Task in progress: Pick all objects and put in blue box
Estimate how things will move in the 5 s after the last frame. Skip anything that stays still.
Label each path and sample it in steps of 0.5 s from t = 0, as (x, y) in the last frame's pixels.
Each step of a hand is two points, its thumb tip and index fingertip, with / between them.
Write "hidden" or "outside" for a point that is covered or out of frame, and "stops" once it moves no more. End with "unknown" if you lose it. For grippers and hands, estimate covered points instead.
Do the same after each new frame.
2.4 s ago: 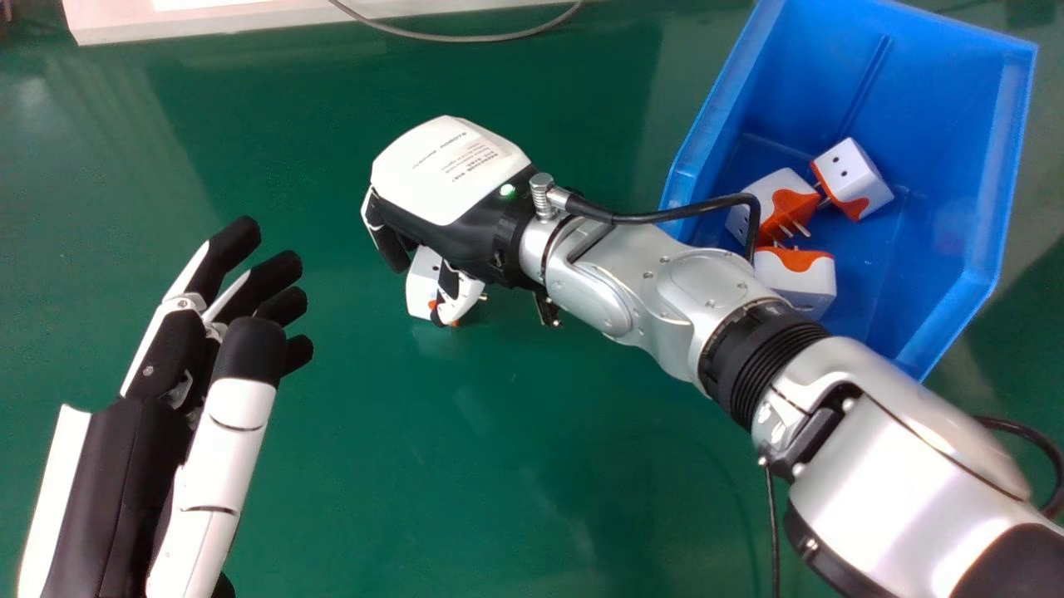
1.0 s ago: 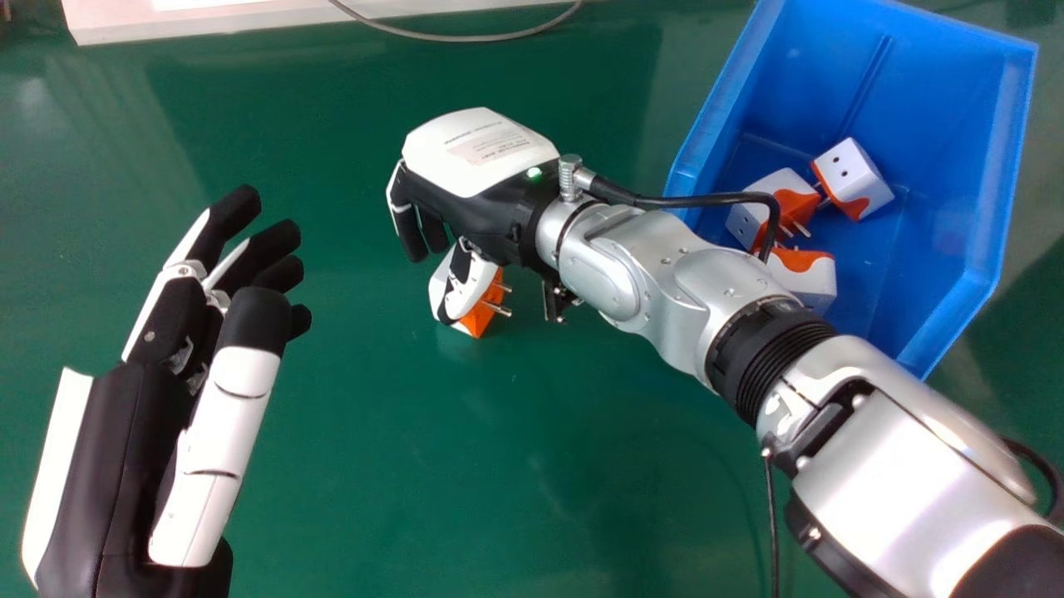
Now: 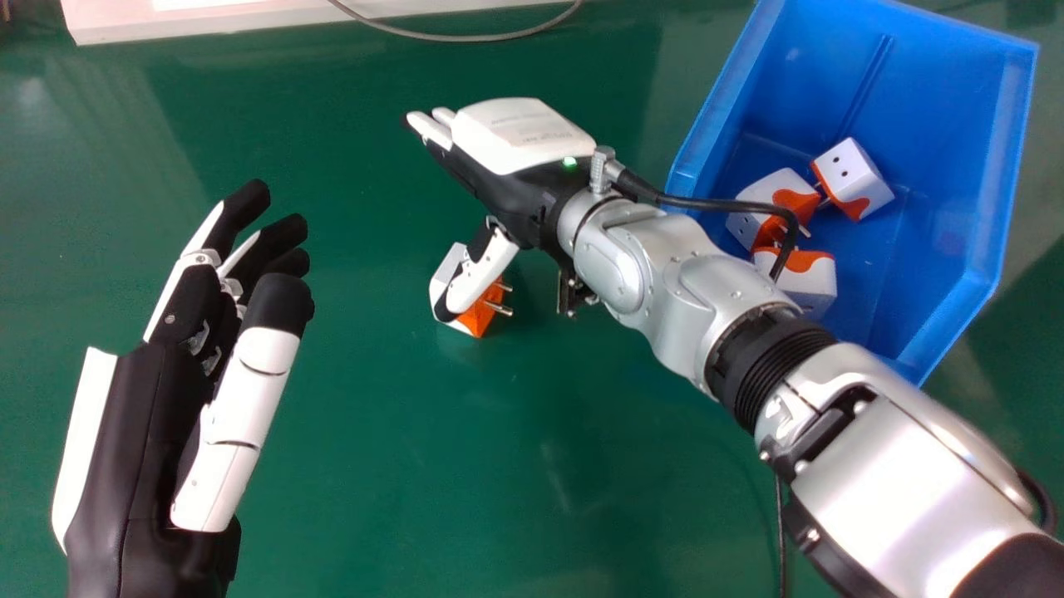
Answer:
white and orange plug adapter: (469, 291) (469, 291) (469, 291) (469, 292) (472, 300) (481, 307) (492, 311) (500, 313) stops
left robot hand: (284, 286)/(258, 193) (287, 280)/(262, 190) (291, 273)/(264, 184) (291, 268)/(265, 180) (285, 267)/(260, 177) (281, 272)/(256, 180) (279, 267)/(257, 177) (282, 262)/(260, 173) (293, 257)/(265, 169) (304, 252)/(270, 165) (311, 249)/(274, 163)
right robot hand: (444, 314)/(414, 121) (456, 343)/(421, 167) (468, 368)/(426, 210) (481, 381)/(430, 242) (489, 383)/(431, 267) (488, 378)/(442, 296) (484, 373)/(452, 306) (481, 368)/(456, 309) (477, 363)/(454, 299) (474, 357)/(452, 290) (468, 347)/(447, 277)

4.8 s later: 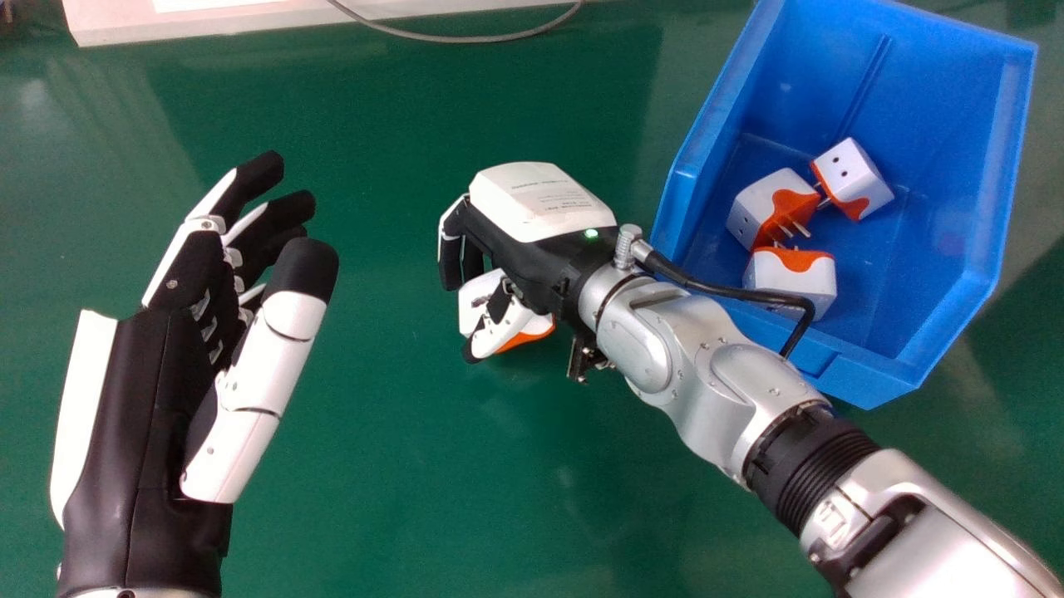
right robot hand: (472, 354)/(450, 284) (461, 336)/(442, 266) (450, 318)/(433, 247) (448, 311)/(437, 241) (456, 323)/(452, 252) (470, 337)/(461, 229) (474, 349)/(476, 171) (472, 377)/(483, 190) (482, 399)/(477, 236) (488, 404)/(465, 277) (489, 400)/(465, 307)

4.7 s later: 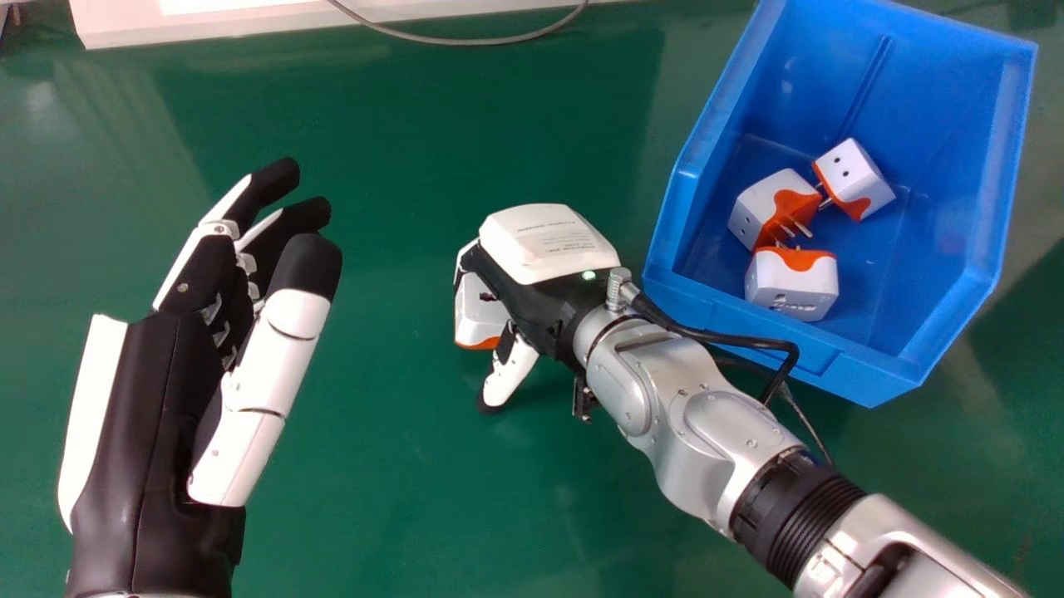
white and orange plug adapter: (497, 306) (514, 322) (530, 309) (536, 305) (560, 293) (588, 279) (616, 265) (596, 262) (564, 261) (532, 261) (540, 231)
blue plastic bin: (851, 193) (851, 193) (851, 193) (851, 193) (869, 195) (891, 199) (913, 202) stops
white and orange plug adapter: (851, 179) (851, 179) (851, 179) (851, 179) (861, 180) (872, 181) (884, 183) stops
white and orange plug adapter: (773, 211) (773, 211) (773, 211) (773, 211) (787, 216) (804, 222) (821, 228) stops
white and orange plug adapter: (790, 282) (790, 282) (790, 282) (790, 282) (810, 288) (835, 295) (860, 303) stops
right robot hand: (487, 405)/(460, 289) (490, 397)/(467, 319) (502, 382)/(487, 309) (506, 377)/(495, 305) (519, 340)/(524, 286) (534, 296)/(558, 264) (549, 251)/(592, 242) (524, 245)/(569, 235) (489, 249)/(532, 232) (454, 252)/(495, 228) (453, 226)/(495, 197)

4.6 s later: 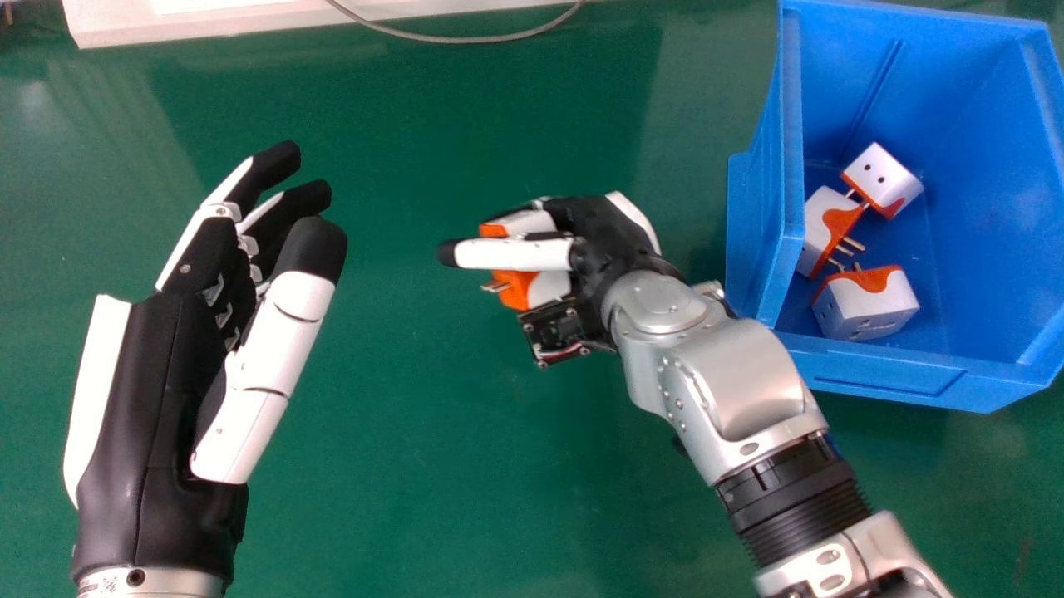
white and orange plug adapter: (525, 261) (544, 223) (563, 186) (609, 122) (673, 42) (810, 10) (924, 40) (939, 122) (935, 171) (919, 198) (901, 207)
blue plastic bin: (914, 203) (914, 203) (914, 203) (914, 203) (914, 203) (914, 203) (914, 203) (917, 201) (926, 202) (941, 204) (941, 204)
white and orange plug adapter: (821, 229) (821, 229) (821, 229) hidden hidden (821, 229) (821, 229) (825, 228) (835, 231) (849, 236) (849, 236)
white and orange plug adapter: (864, 304) (864, 304) (864, 304) (864, 304) (864, 304) (864, 304) (864, 304) (867, 303) (880, 307) (899, 316) (900, 316)
left robot hand: (321, 229)/(289, 153) (319, 224)/(284, 154) (318, 220)/(280, 156) (313, 219)/(274, 157) (306, 223)/(268, 159) (259, 231)/(233, 171) (244, 228)/(221, 171) (243, 226)/(219, 169) (245, 227)/(219, 168) (249, 228)/(221, 168) (255, 226)/(226, 165)
right robot hand: (447, 252)/(487, 228) (455, 219)/(497, 190) (462, 186)/(507, 151) (494, 125)/(544, 85) (542, 47)/(600, 0) (668, 5)/(731, 0) (793, 13)/(861, 0) (832, 120)/(899, 82) (845, 181)/(906, 135) (840, 213)/(891, 169) (844, 227)/(890, 130)

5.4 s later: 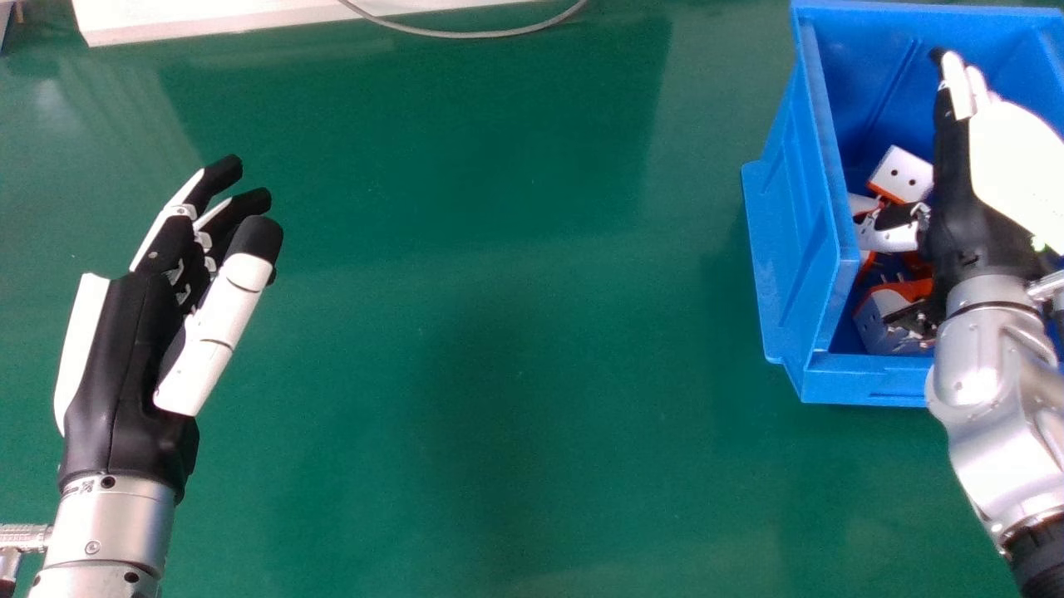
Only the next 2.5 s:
left robot hand: (263, 226)/(233, 166) (288, 223)/(253, 159) (285, 227)/(251, 162) (282, 246)/(248, 178) (270, 260)/(236, 193) (256, 266)/(223, 203)
right robot hand: (844, 233)/(938, 56) (848, 193)/(999, 17) (848, 241)/(1045, 33) (736, 297)/(894, 69) (627, 339)/(735, 125) (557, 364)/(628, 179)

